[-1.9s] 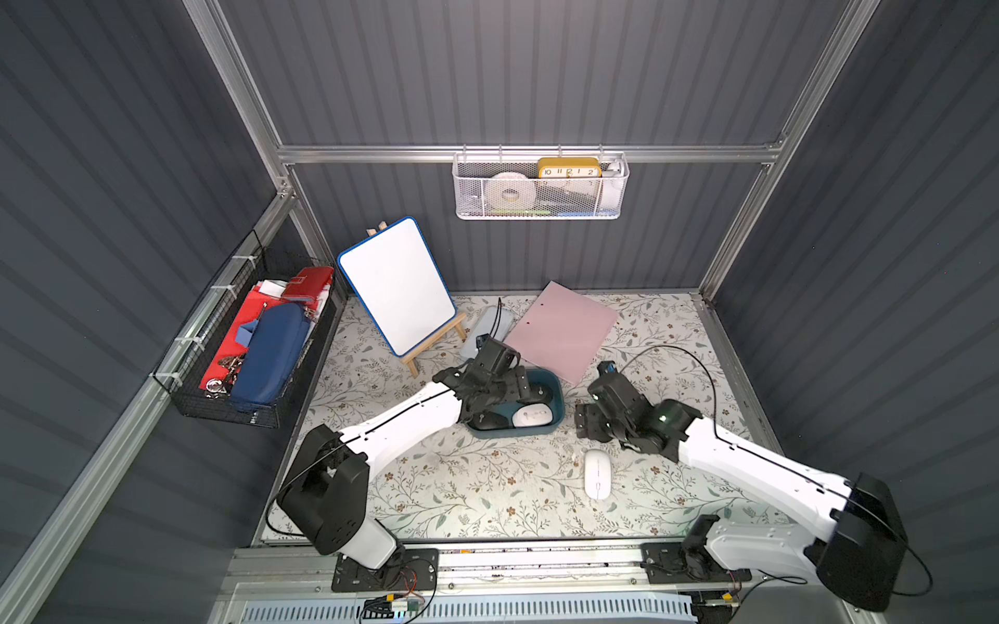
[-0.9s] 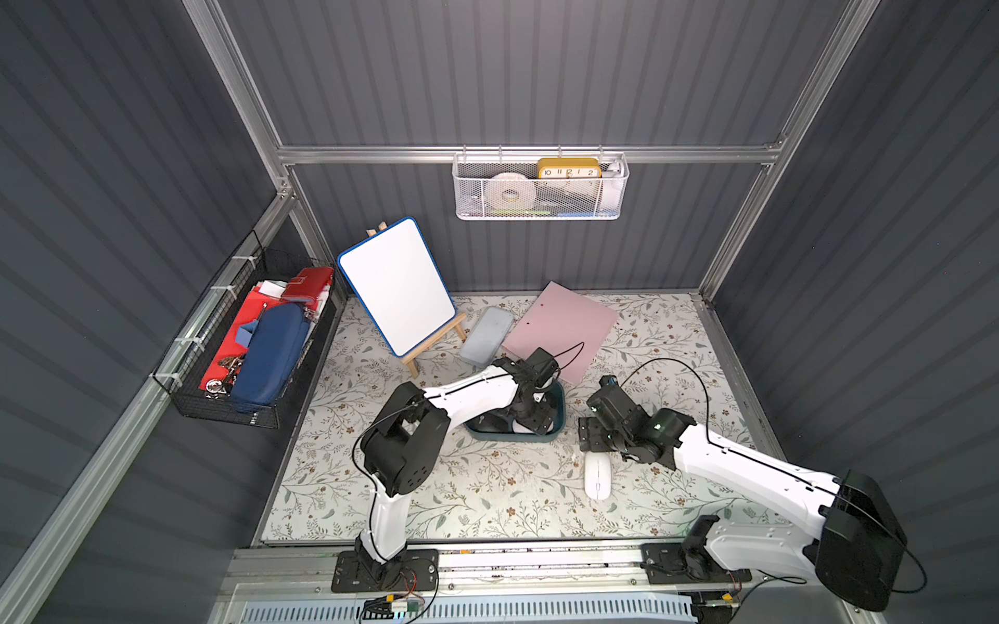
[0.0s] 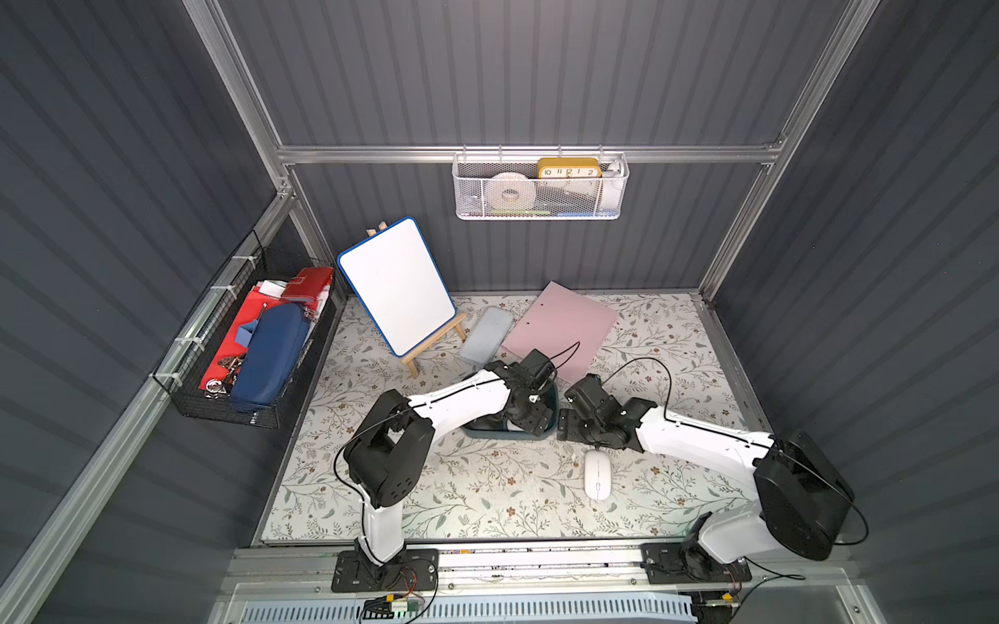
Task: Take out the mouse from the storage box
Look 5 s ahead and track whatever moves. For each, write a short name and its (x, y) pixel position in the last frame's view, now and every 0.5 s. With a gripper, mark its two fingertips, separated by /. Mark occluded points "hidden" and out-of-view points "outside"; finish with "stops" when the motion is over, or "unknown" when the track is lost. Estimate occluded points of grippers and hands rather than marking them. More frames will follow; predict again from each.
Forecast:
teal storage box: (510, 406) (509, 405) (518, 397) (524, 392) stops
rounded white mouse: (524, 420) (529, 418) (538, 405) (545, 395) (546, 395) (546, 395) (549, 393) stops
oval black mouse: (487, 421) (484, 421) hidden hidden hidden (504, 409) (504, 409) (504, 409) (505, 410) (506, 412) hidden
robot's left gripper: (512, 410)/(540, 426) (497, 403)/(526, 414) (498, 400)/(530, 409) (515, 406)/(545, 419) (524, 371)/(549, 385) (529, 387)/(548, 403) (532, 390)/(551, 406) (531, 387)/(548, 401) (531, 388)/(547, 401) (530, 388)/(547, 401) (522, 379)/(541, 390)
robot's right gripper: (559, 427)/(590, 430) (546, 413)/(576, 417) (552, 385)/(580, 391) (552, 360)/(577, 366) (569, 380)/(596, 386) (587, 394)/(614, 401) (590, 397)/(618, 405) (593, 401)/(621, 409) (595, 402)/(623, 410) stops

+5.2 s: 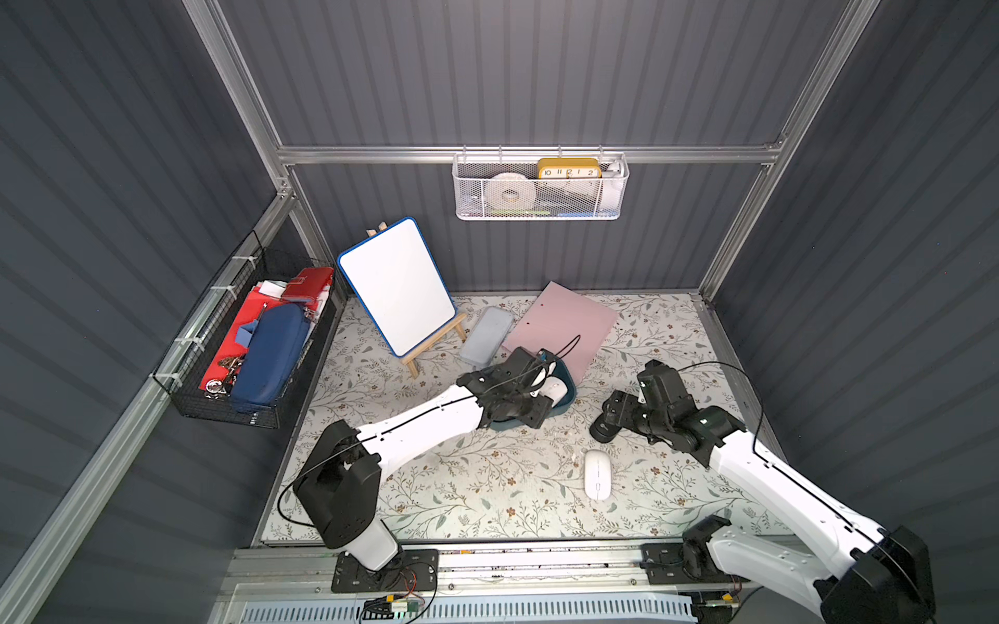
rounded white mouse: (549, 392) hidden hidden (557, 451) stops
robot's left gripper: (528, 396)/(548, 409) (546, 443)/(564, 458) (540, 447)/(564, 464) (522, 408)/(558, 427) (446, 388)/(489, 386) (432, 396)/(475, 389) stops
robot's right gripper: (604, 406)/(633, 415) (627, 408)/(658, 417) (632, 413)/(665, 423) (622, 406)/(655, 412) (558, 383)/(589, 381) (523, 371)/(552, 365) (515, 367)/(542, 361) (514, 376)/(540, 370) (515, 385)/(546, 378) (523, 398)/(543, 377) (523, 387)/(531, 360)

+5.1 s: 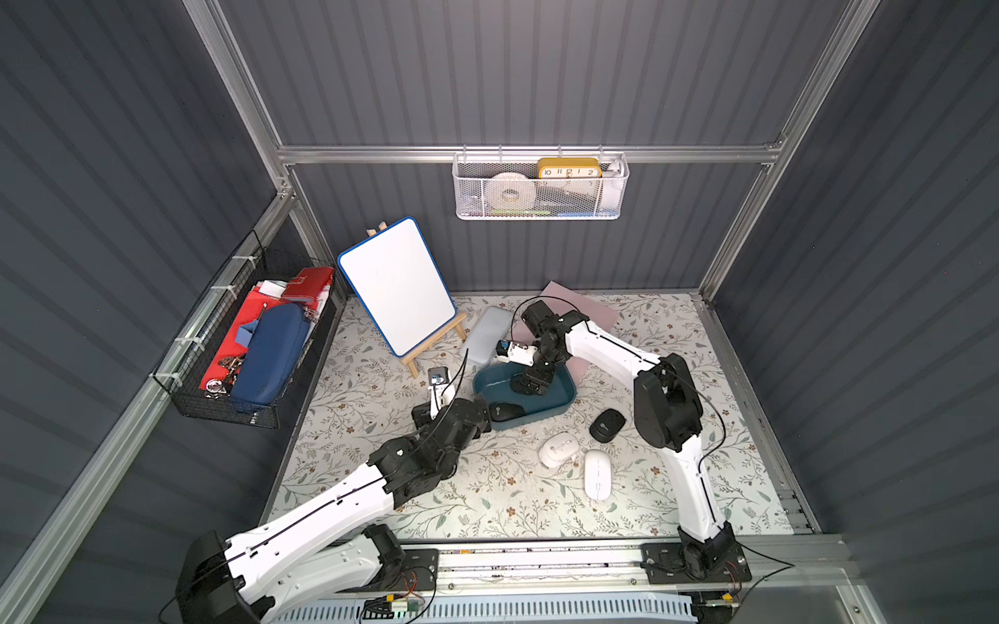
rounded black mouse: (529, 382) (529, 387) (523, 392) (523, 393) (499, 430) (471, 470) stops
robot's left gripper: (437, 400)/(480, 395) (438, 401)/(481, 396) (437, 401)/(480, 396) (431, 401)/(474, 394) (397, 391)/(440, 375) (381, 391)/(423, 373) (387, 390)/(430, 373) (471, 360)/(515, 362) (493, 388)/(528, 406) (492, 395)/(518, 415) (490, 406)/(513, 427)
robot's right gripper: (525, 393)/(532, 366) (528, 400)/(532, 373) (522, 404)/(525, 384) (521, 406)/(525, 387) (498, 428)/(503, 405) (470, 489)/(476, 464) (466, 485)/(478, 453) (536, 443)/(557, 417) (574, 436)/(602, 416) (571, 444)/(598, 425) (572, 446)/(598, 428)

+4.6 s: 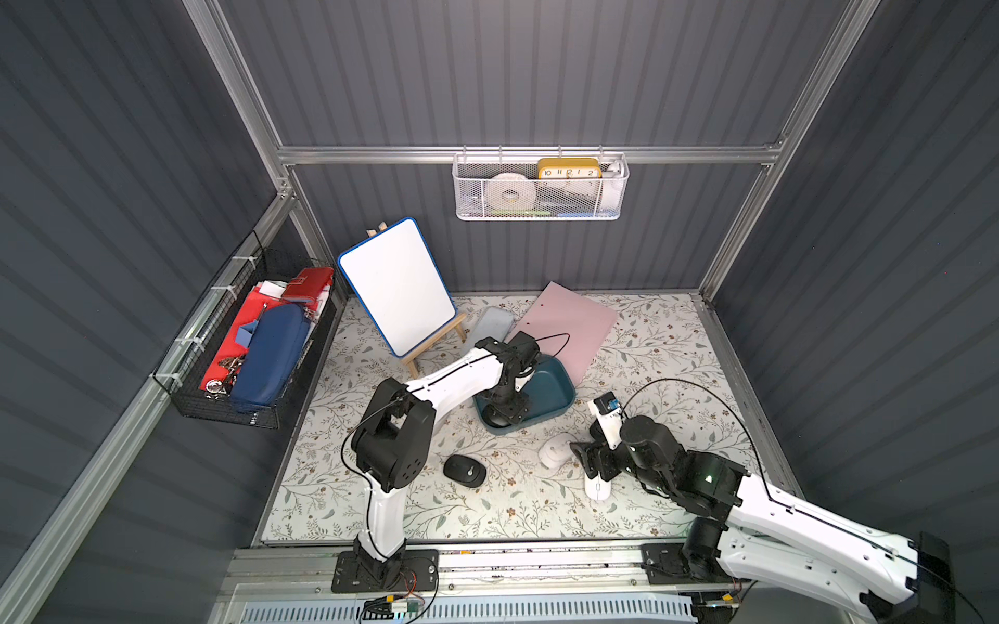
oval black mouse: (501, 413) (499, 418) (498, 417) (499, 406) (500, 405) (502, 404) (504, 403) hidden hidden (528, 488) (528, 493)
robot's left gripper: (492, 398)/(517, 418) (490, 406)/(513, 427) (494, 400)/(515, 420) (493, 387)/(516, 408) (486, 394)/(510, 420) (491, 391)/(511, 415) (497, 393)/(511, 410) (501, 376)/(519, 391) (527, 447)/(544, 467) (514, 474)/(533, 492) (513, 471)/(540, 496)
robot's right gripper: (572, 445)/(598, 426) (572, 446)/(598, 428) (570, 446)/(597, 428) (569, 448)/(595, 429) (566, 448)/(591, 430) (565, 447)/(591, 429) (566, 449)/(592, 430) (578, 442)/(606, 425) (598, 432)/(629, 419) (601, 429)/(633, 417) (605, 428)/(638, 417)

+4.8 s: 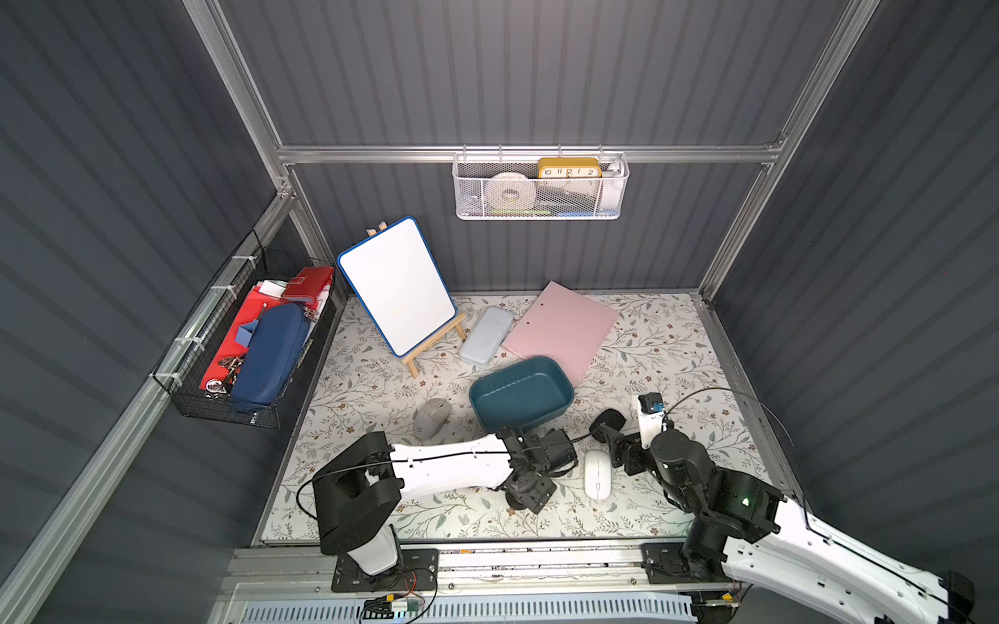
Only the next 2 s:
robot's left gripper: (514, 472)/(539, 495) (512, 432)/(549, 457) (415, 350)/(456, 345) (361, 366)/(400, 355) (369, 371)/(405, 363)
robot's right gripper: (604, 429)/(637, 418) (612, 421)/(649, 412) (638, 373)/(685, 375) (656, 382)/(699, 388) (648, 374)/(688, 378)

